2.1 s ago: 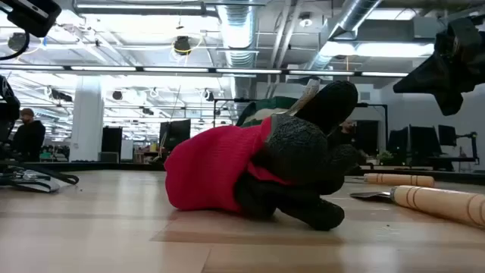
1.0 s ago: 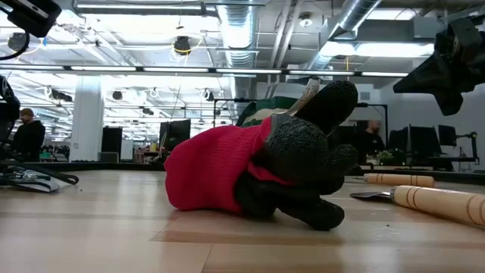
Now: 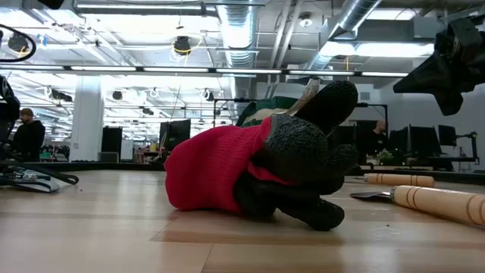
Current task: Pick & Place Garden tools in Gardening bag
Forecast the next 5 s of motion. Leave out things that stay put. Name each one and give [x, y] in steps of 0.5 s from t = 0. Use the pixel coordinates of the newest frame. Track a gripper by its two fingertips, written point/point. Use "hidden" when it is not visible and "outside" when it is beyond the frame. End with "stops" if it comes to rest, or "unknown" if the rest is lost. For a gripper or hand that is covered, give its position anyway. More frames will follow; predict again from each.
red and black gardening gloves: [261, 163] [261, 163] [261, 163] [261, 163] [261, 163] [261, 163] [261, 163] [257, 144] [251, 119] [244, 81] [241, 10]
robot's left gripper: outside outside outside outside outside outside outside [301, 182]/[261, 176] [274, 220]/[246, 228] [298, 55]/[300, 52] [255, 4]/[257, 2]

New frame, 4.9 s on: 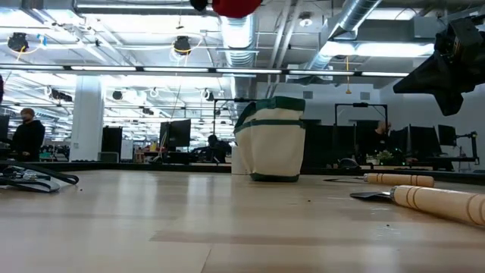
red and black gardening gloves: [236, 3] [261, 36] [264, 56] [267, 62] [270, 68] [273, 74] [276, 86] [258, 108] stops
robot's left gripper: outside [276, 39]/[279, 37] [276, 56]/[279, 54] [279, 57]/[282, 55] [283, 60]/[286, 58] [285, 72]/[291, 69] [282, 74]/[296, 66] [271, 64]/[292, 52] [240, 1]/outside outside outside
robot's right gripper: [392, 88]/[392, 88] [392, 87]/[392, 88] [392, 87]/[392, 88] [392, 87]/[392, 88] [392, 87]/[392, 88] [392, 87]/[392, 88] [392, 87]/[392, 88] [392, 88]/[392, 88] [392, 87]/[392, 88] [394, 85]/[394, 88] [381, 62]/[381, 68]

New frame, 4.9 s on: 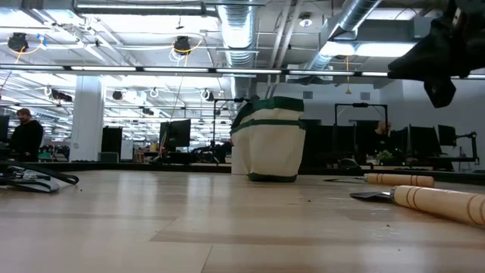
robot's right gripper: [386, 67]/[386, 73] [356, 39]/[357, 44] [311, 34]/[313, 39] [281, 73]/[284, 75] [257, 94]/[257, 94] [264, 109]/[264, 109] [289, 30]/[289, 30] outside outside [271, 72]/[273, 73] [270, 131]/[272, 131]

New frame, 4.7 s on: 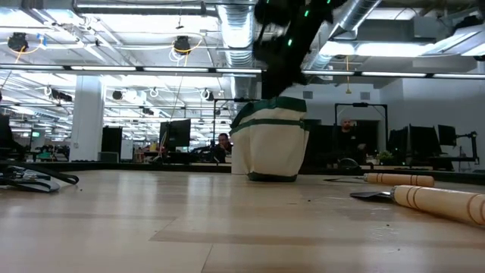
cream and green gardening bag: [271, 139] [276, 138] [282, 138] stops
robot's left gripper: outside outside [88, 25]/outside outside outside outside outside outside outside outside outside
robot's right gripper: [264, 105]/[266, 106] [271, 108]/[273, 109] [302, 33]/[304, 37] [323, 21]/[325, 28] outside outside/[370, 2] outside stops

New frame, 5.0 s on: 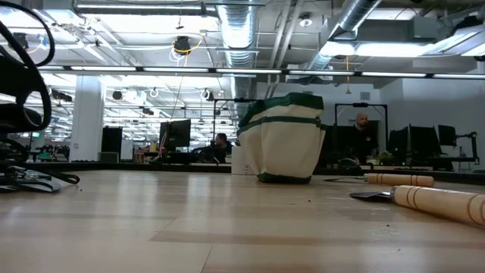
wide trowel with wooden handle: hidden hidden [11, 130] [14, 117] [20, 101] [47, 57] [72, 18] hidden hidden hidden hidden
robot's left gripper: outside outside outside outside outside [25, 60]/[17, 51] [100, 3]/outside outside outside outside outside

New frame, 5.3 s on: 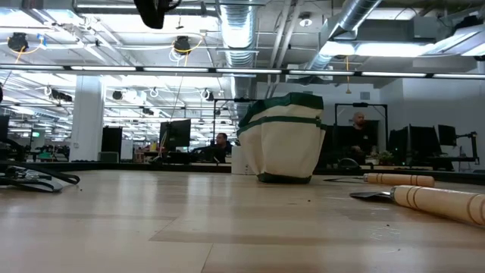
wide trowel with wooden handle: [216, 3] [221, 5] [221, 5] [223, 7] [223, 7] [226, 8] hidden hidden hidden hidden hidden

